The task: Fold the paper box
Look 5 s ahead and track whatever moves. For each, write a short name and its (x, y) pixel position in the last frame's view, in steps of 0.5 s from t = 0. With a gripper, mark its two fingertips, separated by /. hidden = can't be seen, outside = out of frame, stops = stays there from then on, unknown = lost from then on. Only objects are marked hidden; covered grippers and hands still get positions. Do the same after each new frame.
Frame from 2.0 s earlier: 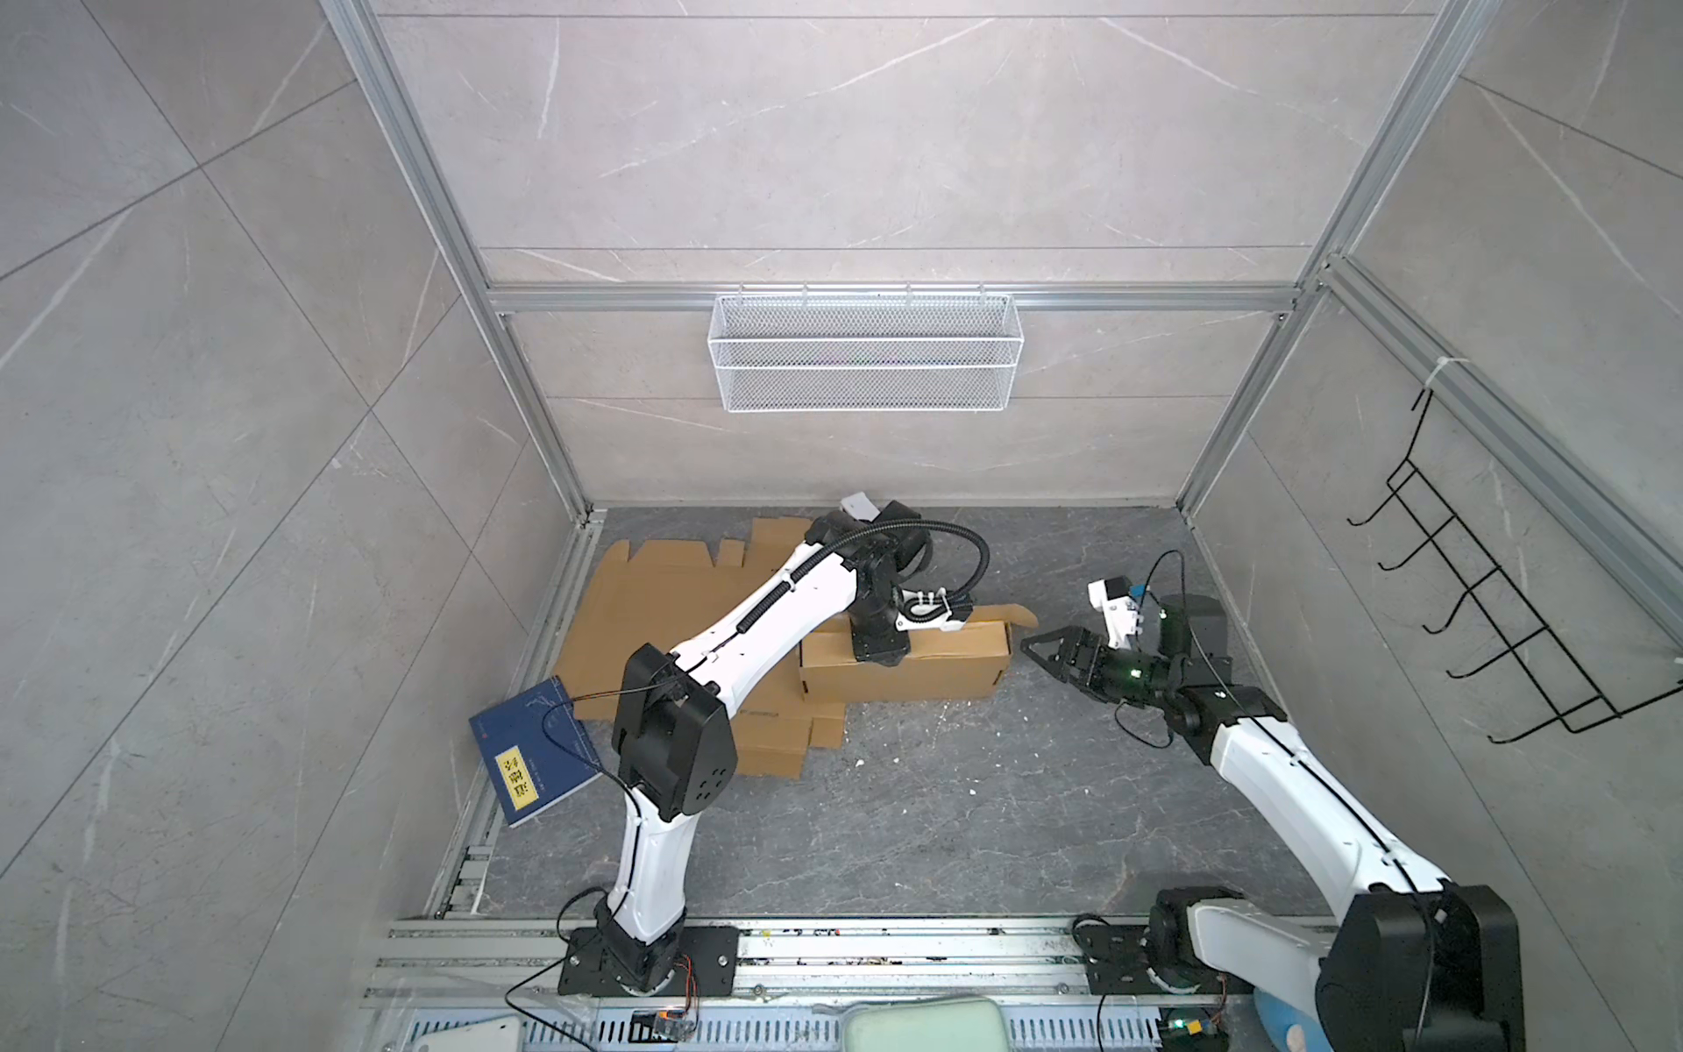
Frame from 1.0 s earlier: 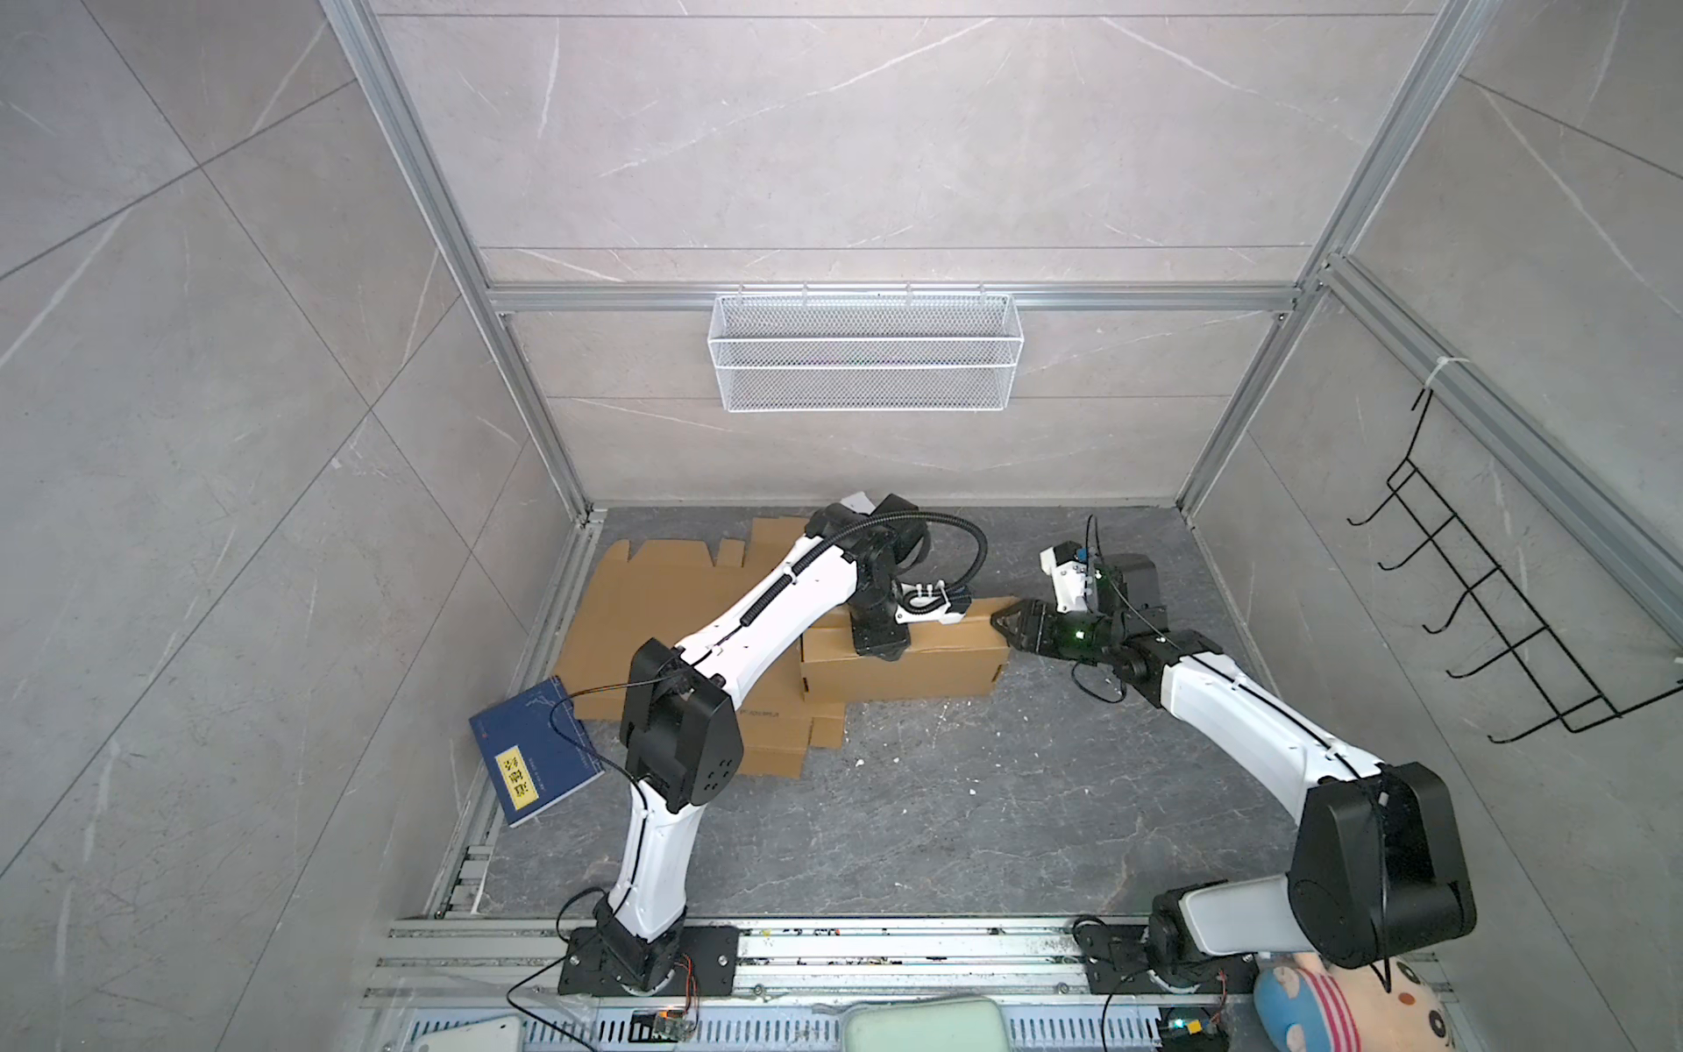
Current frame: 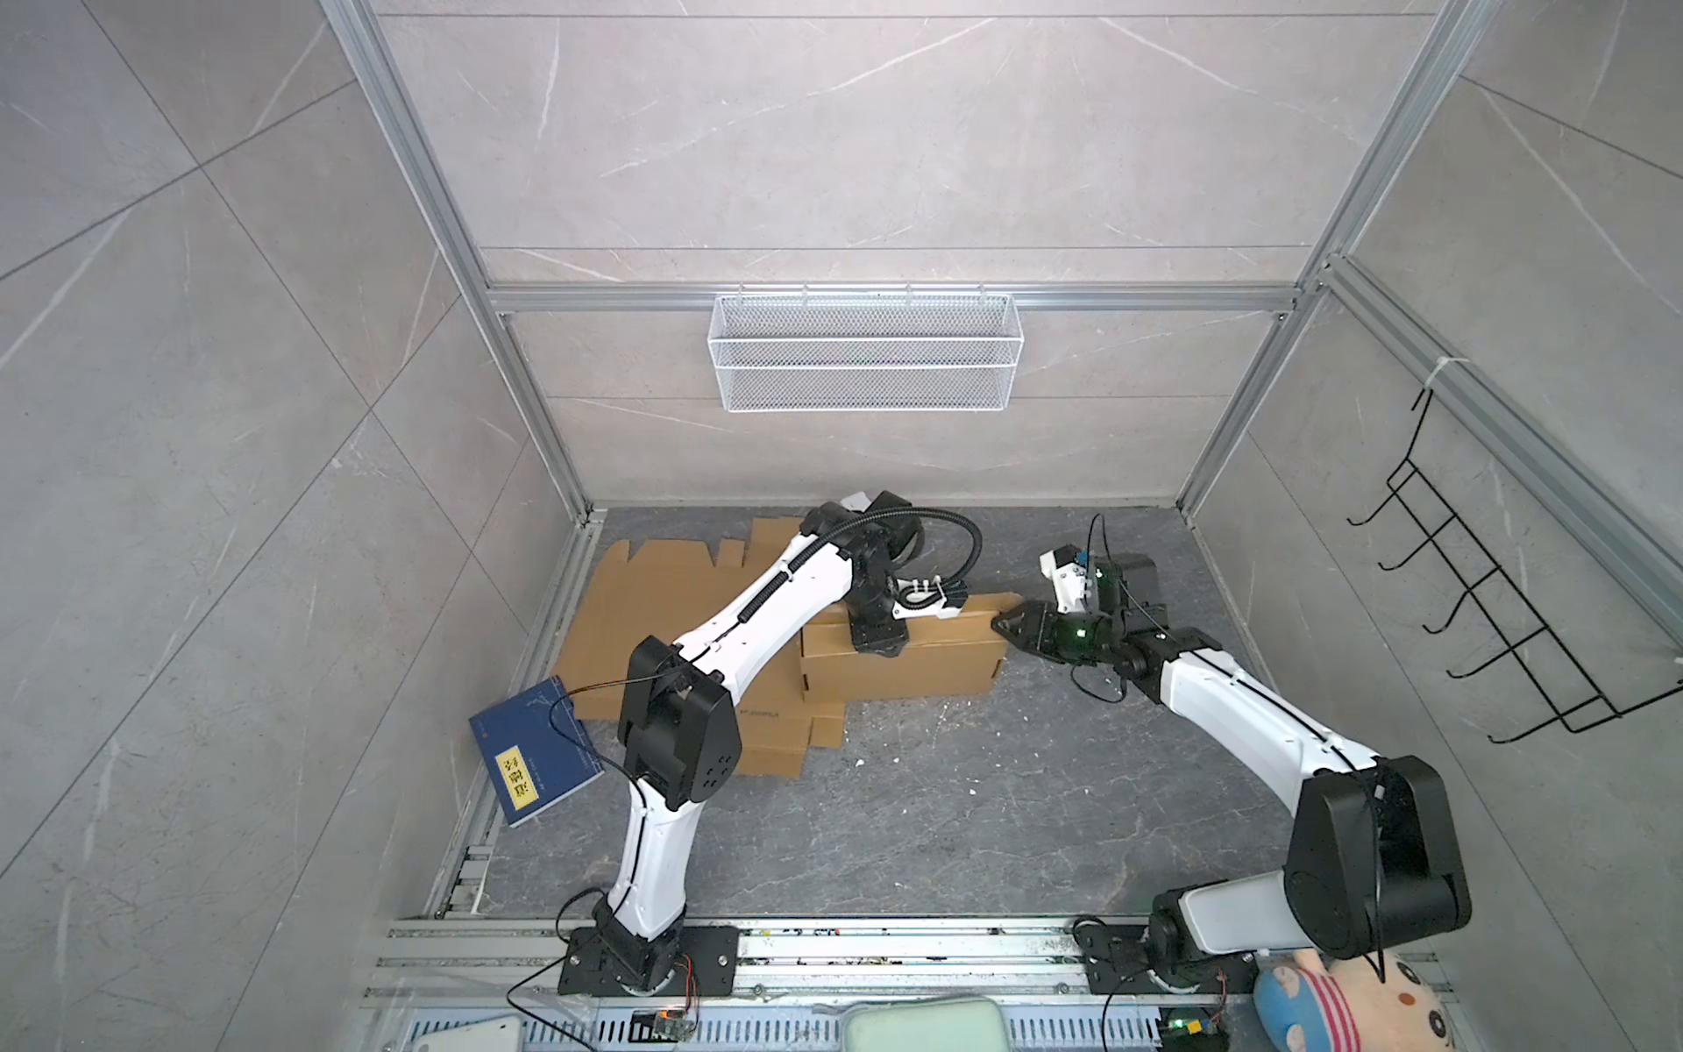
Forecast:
robot's left gripper: (889, 630)/(894, 655) (889, 630)/(894, 654) (889, 630)/(894, 655) (889, 630)/(894, 654) (889, 630)/(894, 654) (889, 629)/(893, 652) (888, 623)/(893, 650) (890, 609)/(899, 645) (804, 568)/(831, 596) (766, 613)/(796, 624) (779, 617)/(791, 621)
robot's right gripper: (995, 625)/(1012, 631) (1032, 601)/(1068, 604) (1012, 613)/(1046, 600) (1013, 613)/(1020, 610) (1009, 613)/(1012, 612) stops

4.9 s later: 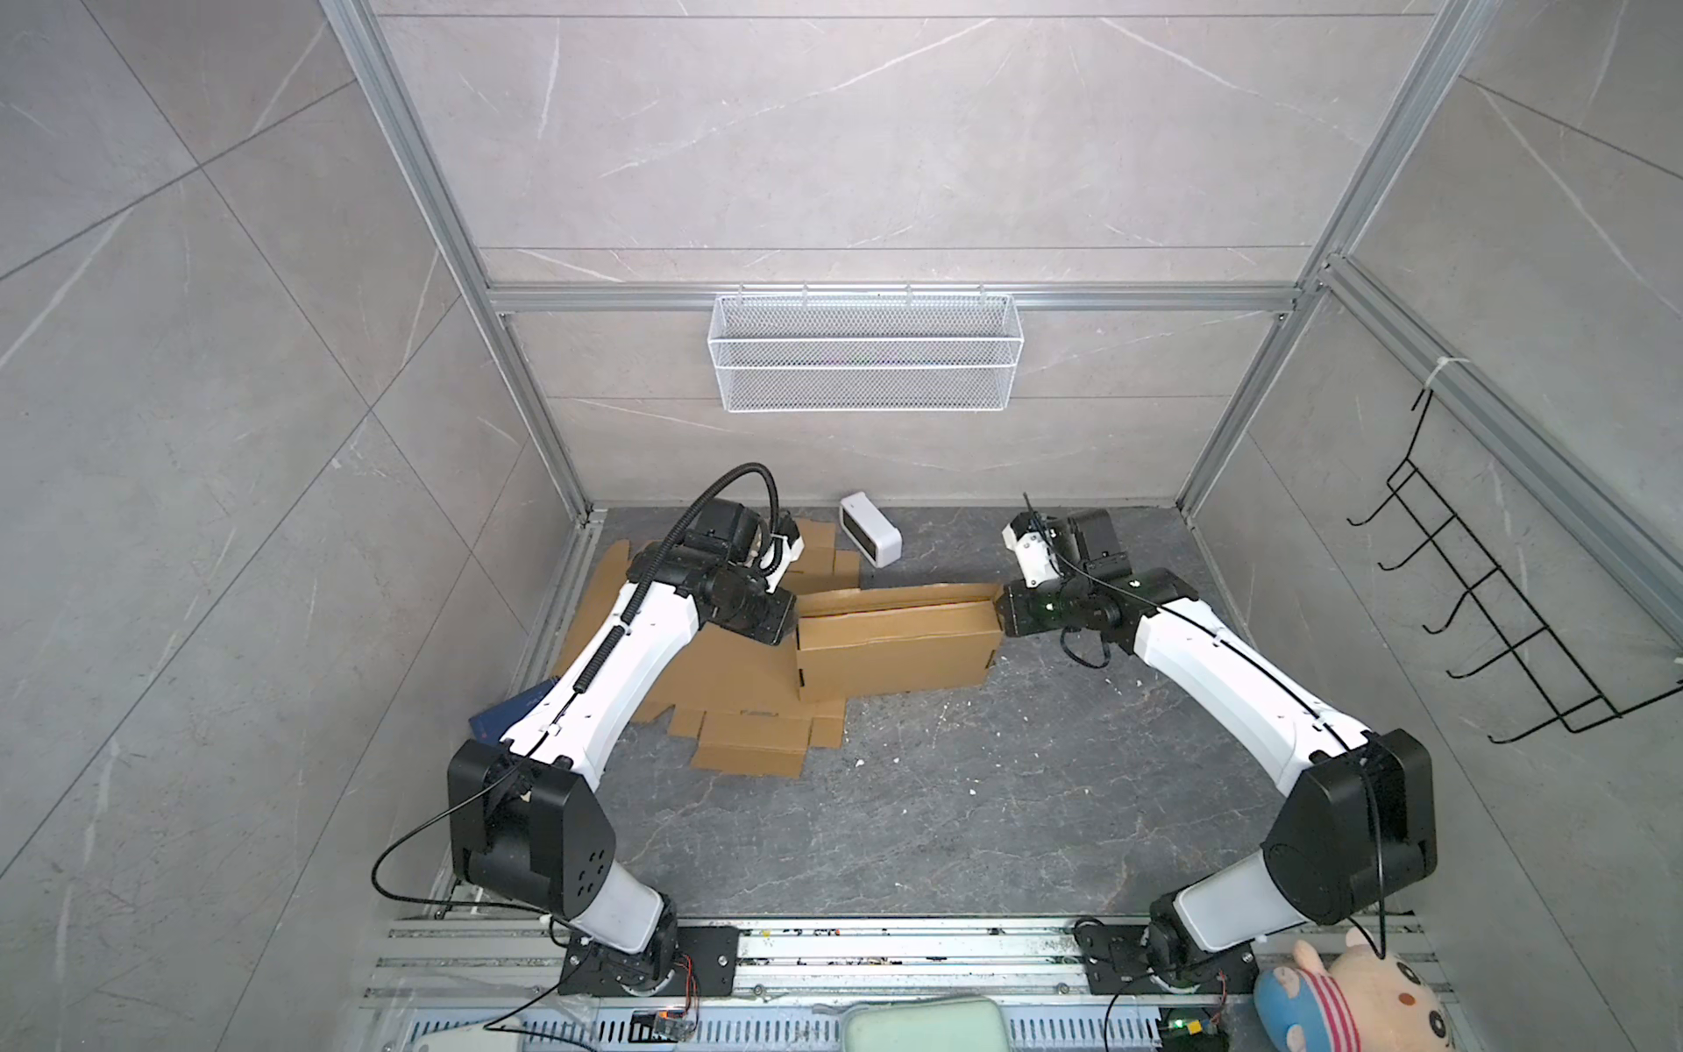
robot's right gripper: (999, 607)/(1001, 607) (999, 607)/(1001, 607) (998, 607)/(1001, 607) (998, 607)/(1001, 607) (999, 607)/(1001, 607) (999, 607)/(1002, 607) (986, 616)/(1006, 615) (1005, 608)/(1039, 599) (937, 602)/(965, 553) (899, 629)/(911, 574) (897, 646)/(903, 595)

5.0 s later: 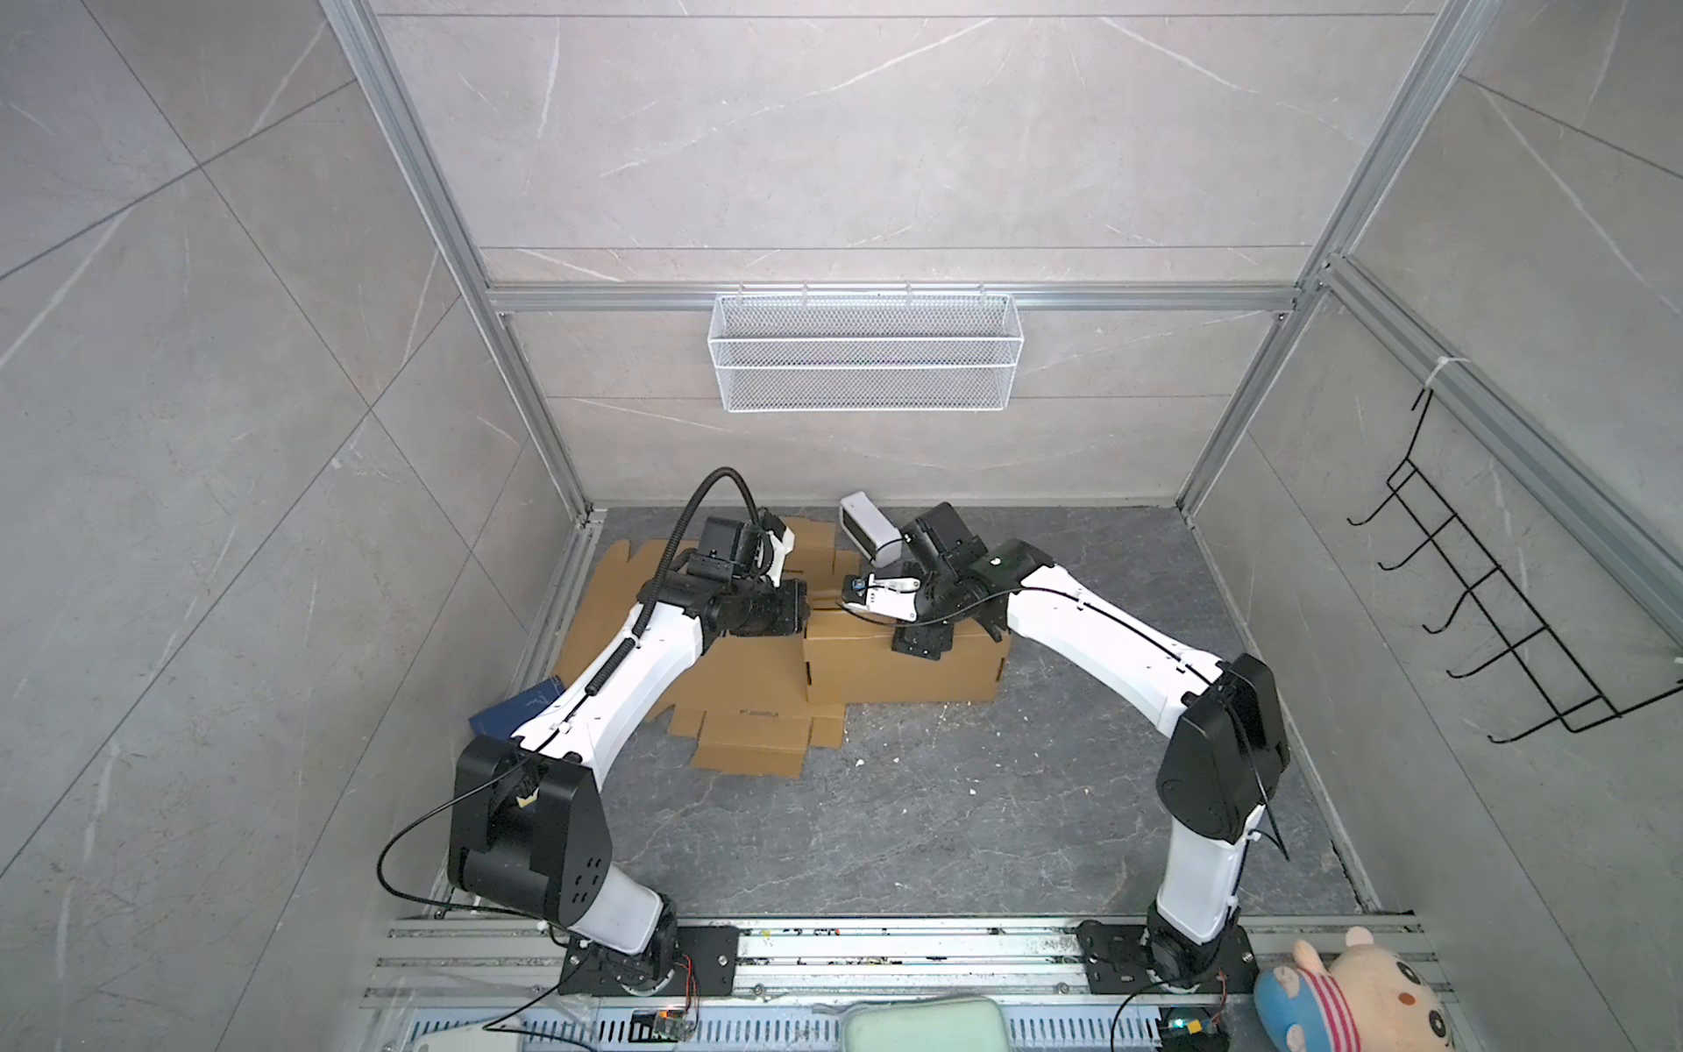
folded brown cardboard box: (905, 650) (907, 652) (907, 652) (907, 651) (907, 650) (907, 650) (907, 650) (907, 650) (910, 650) (920, 656) (930, 681)
robot's left gripper: (808, 614)/(809, 614) (812, 623)/(820, 623) (789, 616)/(816, 607) (804, 611)/(827, 594) (804, 630)/(820, 617) (804, 627)/(817, 619) (804, 626)/(817, 618) (804, 626)/(817, 618) (809, 626)/(820, 619) (817, 646)/(833, 640) (826, 686)/(851, 682)
robot's right gripper: (897, 646)/(903, 595) (903, 639)/(908, 603) (903, 638)/(908, 603) (902, 638)/(908, 603) (901, 640)/(908, 606) (907, 632)/(927, 590) (1012, 585)/(1045, 591) (1003, 610)/(1022, 617) (1003, 617)/(1017, 623) (1012, 629)/(1029, 635) (1019, 665)/(1043, 673)

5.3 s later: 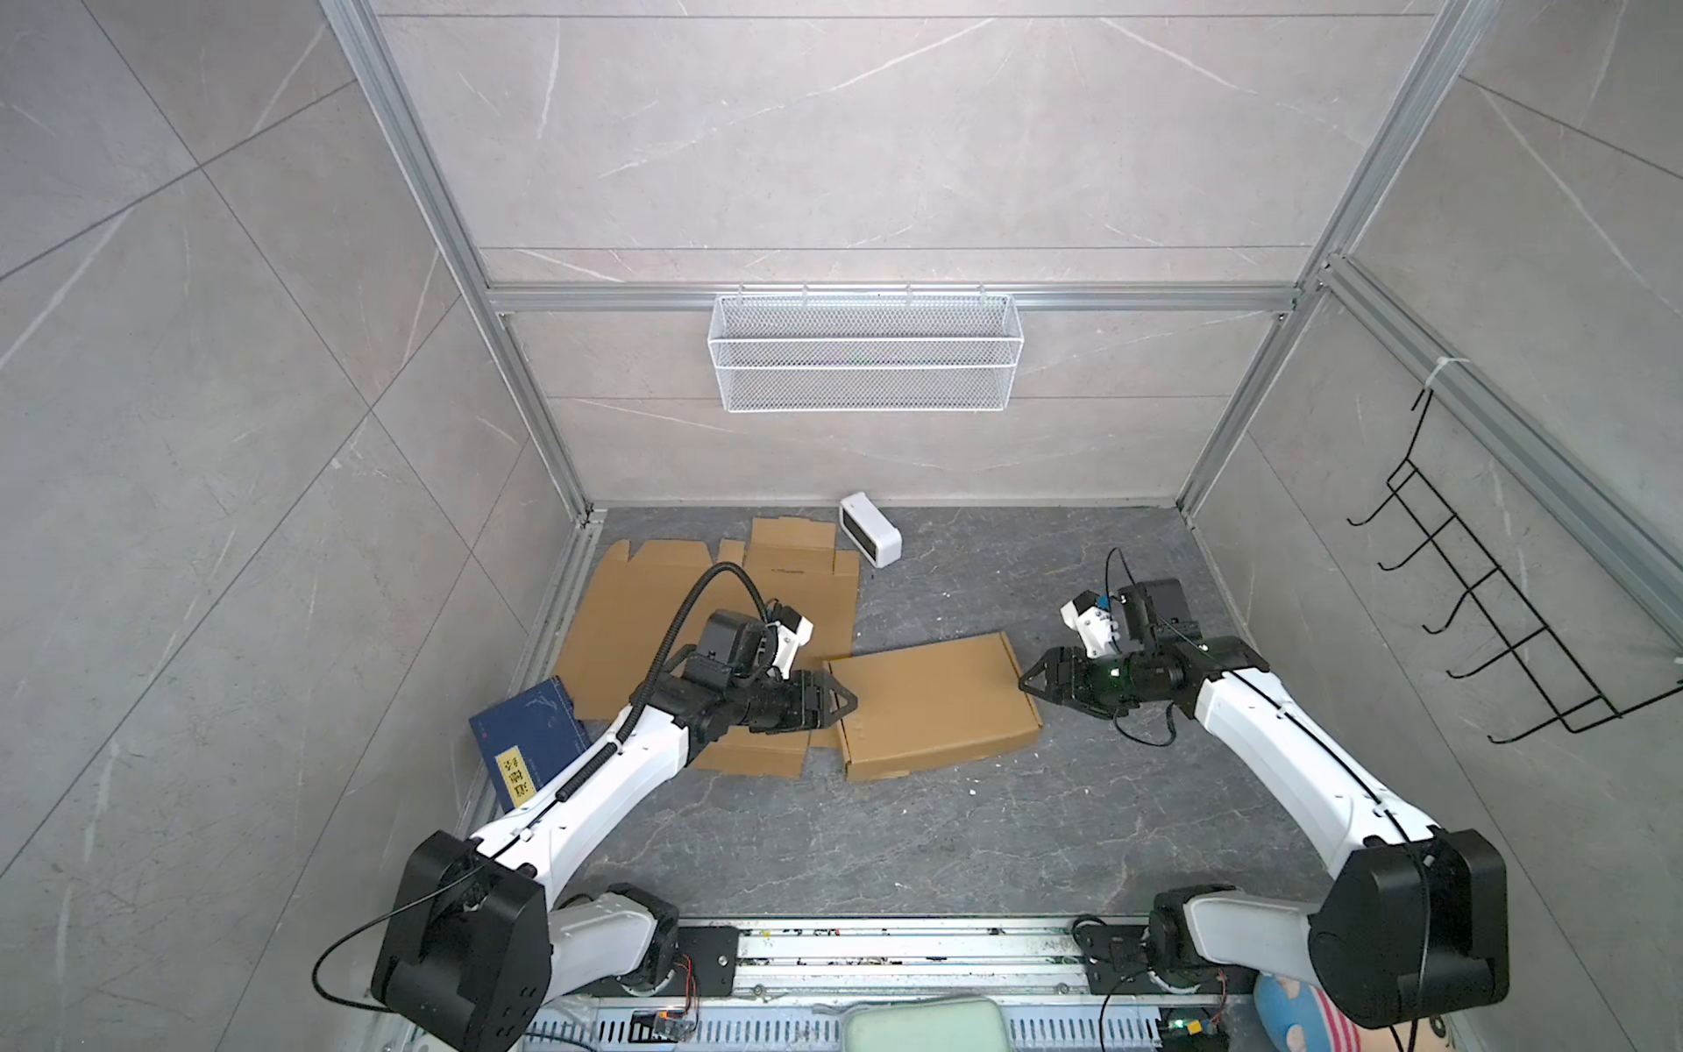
folded brown cardboard box: (934, 705) (934, 705) (986, 663) (1034, 622) (1076, 596) stops
robot's left gripper: (820, 708)/(855, 703) (830, 734)/(869, 726) (894, 687)/(929, 680) (958, 626)/(990, 619) (991, 613)/(1023, 605) (996, 615)/(1034, 612) (867, 587)/(925, 594) (686, 656)/(738, 635) (706, 683)/(736, 662) (706, 704)/(726, 687) (710, 700)/(727, 685)
robot's right gripper: (1020, 685)/(1052, 695) (1016, 697)/(1053, 710) (1045, 657)/(1082, 674) (1097, 596)/(1135, 616) (1121, 578)/(1183, 599) (1113, 545)/(1181, 563) (983, 621)/(1024, 633) (866, 671)/(899, 682) (829, 669)/(859, 682) (813, 658)/(838, 673) (812, 653)/(827, 663)

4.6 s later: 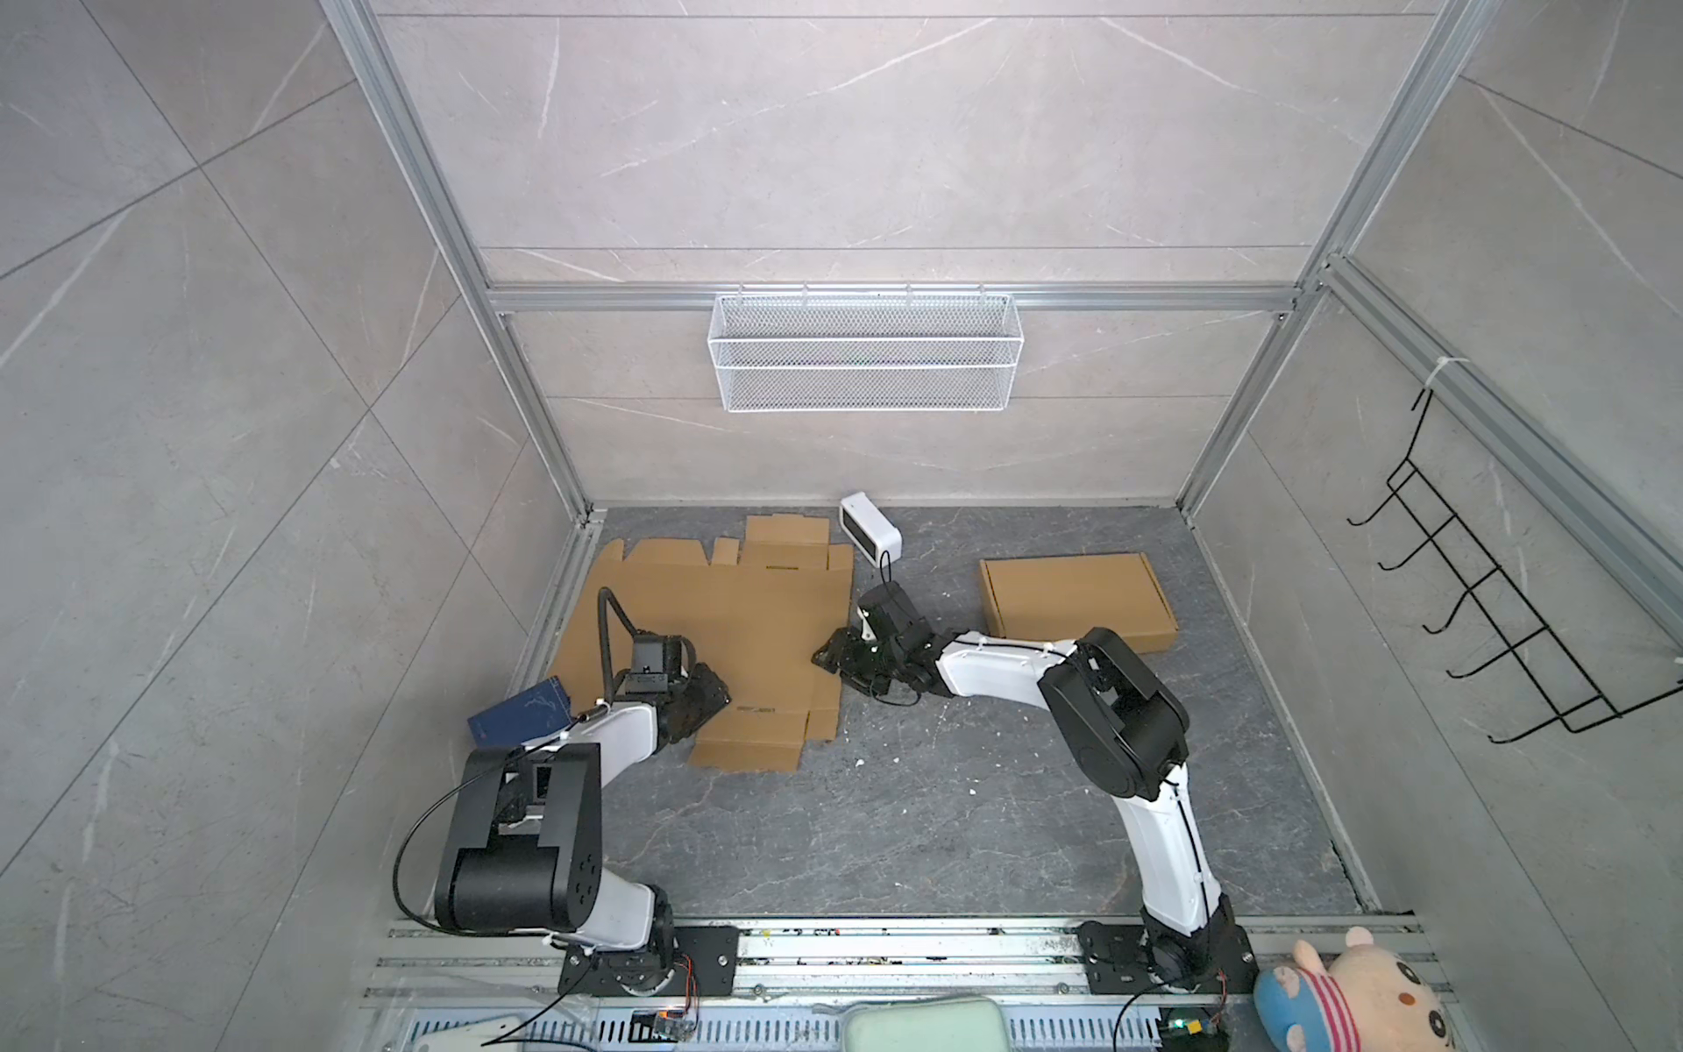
flat die-cut cardboard sheet: (707, 634) (730, 644) (753, 654) (840, 689) (878, 668) (864, 658) (852, 660) (845, 667) (841, 674) (841, 681) (828, 700)
robot's left gripper: (706, 704)/(726, 687) (711, 700)/(728, 685) (700, 645)/(723, 625) (687, 614)/(717, 600) (708, 625)/(742, 618) (692, 624)/(738, 620) (670, 600)/(711, 601) (689, 596)/(717, 600) (715, 589)/(716, 590) stops
robot's right gripper: (812, 658)/(836, 673) (814, 656)/(825, 662) (842, 658)/(845, 659) (954, 635)/(956, 634) (963, 582)/(965, 578) (930, 569)/(931, 566) (926, 571)/(926, 568) (914, 576)/(915, 573) (914, 587)/(915, 582) (891, 586)/(894, 572) (875, 584)/(876, 581)

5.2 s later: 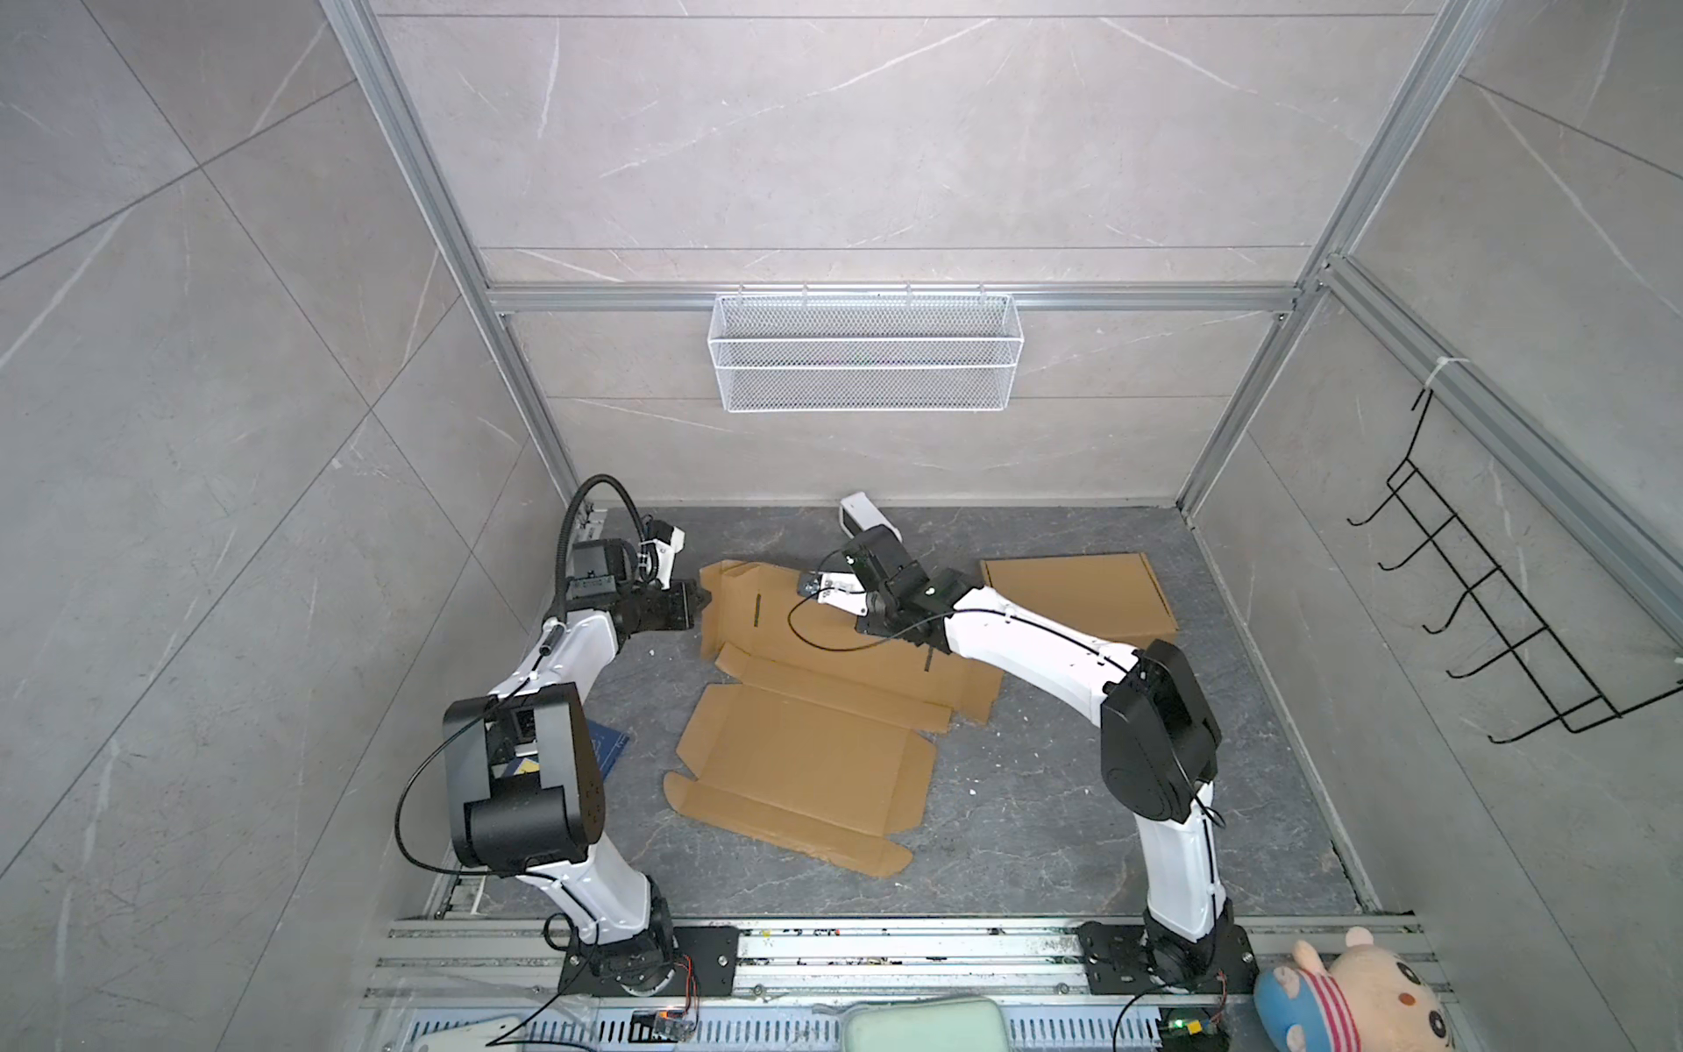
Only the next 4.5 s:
flat die-cut cardboard sheet: (823, 707) (833, 686) (845, 677) stops
robot's left gripper: (709, 596)/(710, 596) (701, 590)/(714, 588) (689, 556)/(716, 553) (741, 554)/(777, 551) (761, 566)/(794, 562) (743, 576)/(774, 566) (729, 642)/(760, 629) (745, 638)/(778, 627) (773, 627)/(803, 621) (767, 626)/(799, 621)

